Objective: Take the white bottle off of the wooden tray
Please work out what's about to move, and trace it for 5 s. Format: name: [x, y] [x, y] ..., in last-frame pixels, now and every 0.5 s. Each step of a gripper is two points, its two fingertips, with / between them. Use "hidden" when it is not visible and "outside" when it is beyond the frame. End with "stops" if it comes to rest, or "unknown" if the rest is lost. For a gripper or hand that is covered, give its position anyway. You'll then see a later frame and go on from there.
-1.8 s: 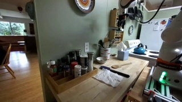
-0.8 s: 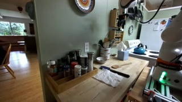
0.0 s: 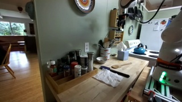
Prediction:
gripper: [123, 29]/[119, 30] [119, 30]/[117, 32] [116, 32]/[116, 34] [109, 33]/[109, 35] [103, 39]/[104, 42] [103, 38]/[103, 41] [99, 46]/[98, 50] [91, 52]/[85, 55] [87, 57]/[79, 60] [84, 62]/[74, 66] [82, 63]/[72, 67]

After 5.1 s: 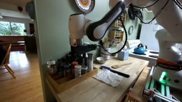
white spice bottle: [78, 73] [78, 73] [78, 73] [78, 73] [78, 73] [77, 69] [79, 60] [90, 46] [97, 46] [105, 46] [111, 46]
gripper: [81, 62]/[72, 67] [81, 63]/[72, 67] [80, 64]/[72, 67] [81, 64]/[73, 68] [82, 66]/[76, 69] [80, 66]/[76, 68] [79, 52]/[74, 53] [92, 40]/[88, 41] [102, 37]/[98, 37] [110, 39]/[106, 40] [113, 41]/[108, 42]

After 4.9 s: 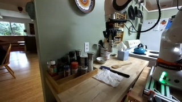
white spice bottle: [111, 46] [111, 46] [113, 49] [115, 51] [117, 53] [121, 56] [121, 59] stops
gripper: [113, 41]/[108, 42] [113, 41]/[109, 42] [115, 44]/[111, 44] [117, 48]/[113, 48] [120, 49]/[117, 50] [123, 52]/[120, 53] [123, 55]/[121, 56] [123, 56]/[119, 57] [124, 53]/[119, 53] [127, 44]/[123, 45] [130, 38]/[126, 38]

